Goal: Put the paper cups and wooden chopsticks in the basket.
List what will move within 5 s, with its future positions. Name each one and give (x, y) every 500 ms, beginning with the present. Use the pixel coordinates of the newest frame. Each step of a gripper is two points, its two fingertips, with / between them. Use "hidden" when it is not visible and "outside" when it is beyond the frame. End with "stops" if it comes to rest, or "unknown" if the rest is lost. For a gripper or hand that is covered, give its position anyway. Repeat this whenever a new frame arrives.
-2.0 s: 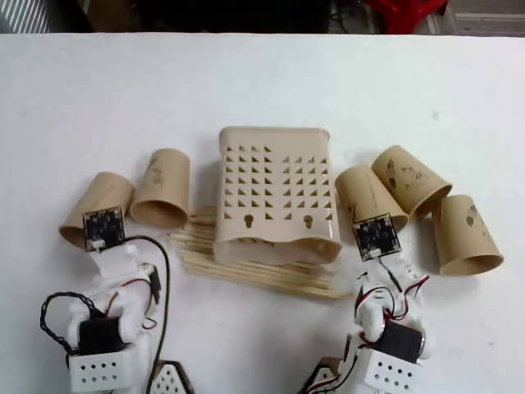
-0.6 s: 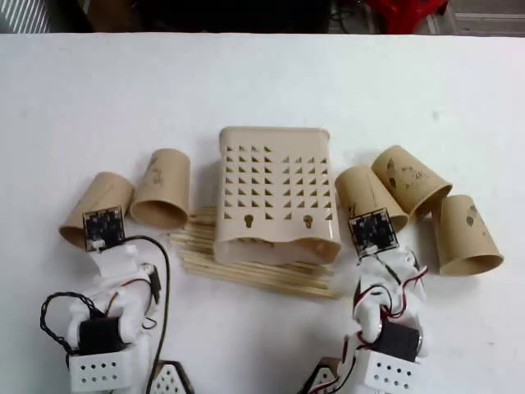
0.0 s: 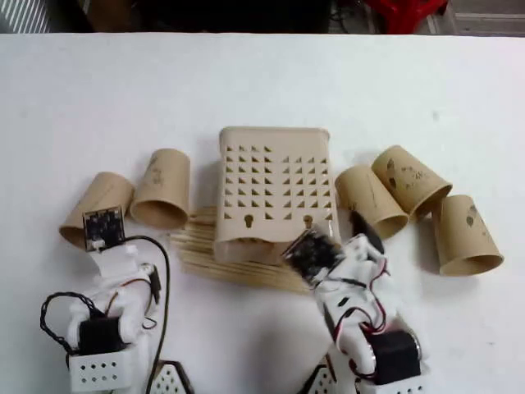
beige plastic basket: (276, 195) (276, 193) (275, 189) (274, 186) (267, 177) (244, 155) (261, 136) (277, 118) stops
brown paper cup: (370, 203) (370, 203) (370, 203) (371, 203) (380, 205) (390, 214) (389, 217) (387, 220) (385, 221) stops
right gripper: (323, 253)/(353, 211) (313, 243)/(343, 194) (310, 226)/(340, 177) (309, 214)/(327, 178) (306, 183)/(314, 171) (293, 141)/(301, 132) (298, 130)/(307, 124) (303, 119)/(312, 116) (285, 102)/(321, 101) (270, 101)/(310, 105) (274, 109)/(301, 109)

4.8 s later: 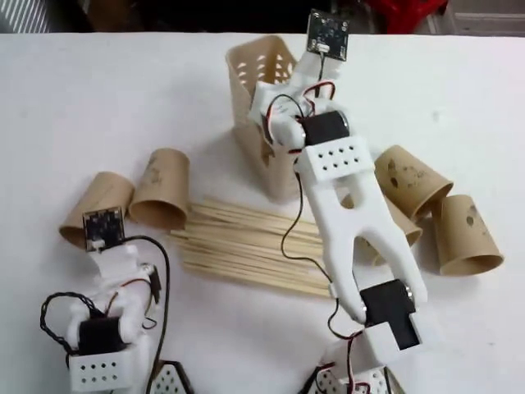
beige plastic basket: (279, 120) (280, 119) (281, 119) (282, 120) (283, 121) (276, 127) (268, 135) (259, 142) (252, 140) stops
right gripper: (271, 107)/(302, 108) (279, 112)/(299, 111) (287, 117)/(297, 113) (279, 113)/(289, 109) (271, 109)/(282, 104) (266, 114)/(276, 108) (261, 121)/(269, 113) (257, 128)/(263, 119) (253, 133)/(255, 122) (252, 136)/(255, 120) (246, 139)/(262, 114)

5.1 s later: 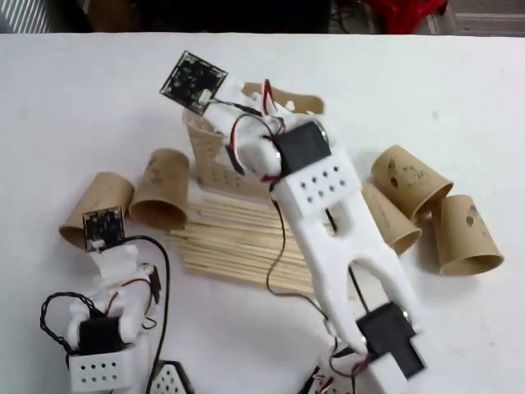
brown paper cup: (465, 236) (465, 236) (465, 236) (465, 236) (465, 236) (453, 233) (442, 230) (392, 189) (317, 122) (286, 104) (285, 118)
right gripper: (244, 140)/(264, 113) (305, 182)/(335, 149) (435, 243)/(464, 213) (451, 271)/(486, 240) (456, 264)/(478, 238) (457, 251)/(474, 234) (459, 237)/(469, 229) (416, 188)/(425, 184) (345, 115)/(354, 111) (315, 90)/(329, 85) (314, 96)/(334, 89)

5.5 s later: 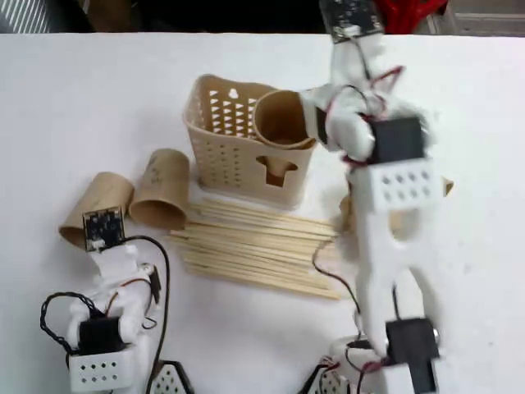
brown paper cup: (411, 181) (411, 181) (411, 182) (409, 184) (406, 182) (410, 184) (419, 188) (420, 188) (420, 191) (401, 183) (361, 138)
brown paper cup: (379, 224) (379, 224) (379, 224) (377, 225) (370, 228) (368, 228) (373, 225) stops
right gripper: (313, 103)/(340, 94) (425, 148)/(454, 135) (441, 187)/(462, 160) (430, 204)/(451, 171) (421, 205)/(442, 173) (423, 205)/(440, 182) (435, 205)/(445, 194) (437, 201)/(446, 195) (439, 196)/(447, 192) (420, 184)/(429, 181) (386, 138)/(397, 135)

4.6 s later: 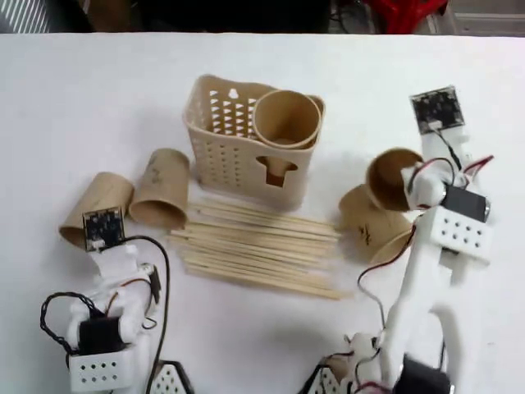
brown paper cup: (396, 181) (352, 127) (294, 104) (283, 119) (285, 126) stops
brown paper cup: (376, 225) (375, 225) (375, 225) (375, 225) (375, 225) (375, 225) (375, 225) (375, 225) (378, 223) (376, 215) (378, 207)
right gripper: (416, 181)/(425, 178) (379, 127)/(390, 124) (323, 100)/(333, 97) (311, 112)/(324, 106) (320, 117)/(350, 107) (364, 179)/(395, 167) (361, 239)/(390, 220) (365, 244)/(399, 234) (378, 242)/(413, 244) (372, 230)/(407, 230) (364, 215)/(390, 209)

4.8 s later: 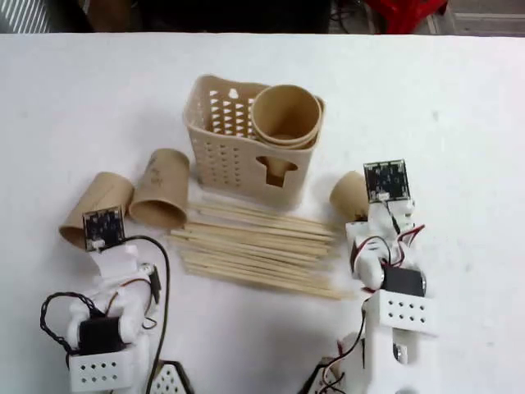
brown paper cup: (367, 209) (395, 204) (435, 172) (384, 94) (327, 76) (298, 97) (285, 119) stops
left gripper: (136, 277)/(130, 279) (136, 277)/(130, 279) (136, 277)/(130, 279) (136, 277)/(130, 279) (136, 277)/(130, 279) (136, 277)/(130, 279) (136, 277)/(130, 279) (136, 277)/(130, 279) (135, 272)/(127, 273) (115, 249)/(83, 246) (105, 232)/(53, 226)
right gripper: (361, 217)/(397, 210) (369, 212)/(380, 209) (395, 167)/(405, 164) (345, 93)/(358, 90) (285, 80)/(297, 76) (259, 94)/(272, 89) (262, 118)/(330, 90) (307, 193)/(351, 175) (337, 251)/(356, 241) (345, 274)/(353, 269) (345, 277)/(353, 273)

